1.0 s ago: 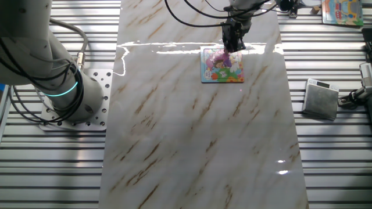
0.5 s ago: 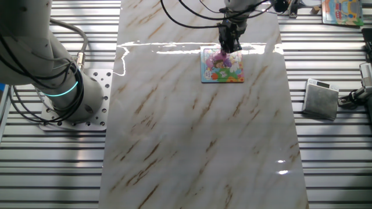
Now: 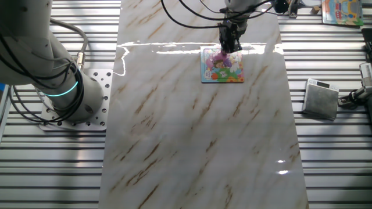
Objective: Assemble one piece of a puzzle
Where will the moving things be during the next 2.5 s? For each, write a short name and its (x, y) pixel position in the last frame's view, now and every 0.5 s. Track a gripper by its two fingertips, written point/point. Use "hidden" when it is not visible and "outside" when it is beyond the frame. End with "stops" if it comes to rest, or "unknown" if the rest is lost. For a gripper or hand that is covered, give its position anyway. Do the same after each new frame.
gripper: (224, 53)/(224, 53) (223, 60)/(223, 60) (231, 79)/(231, 79) (235, 87)/(235, 87) (235, 91)/(235, 91) (233, 115)/(233, 115)

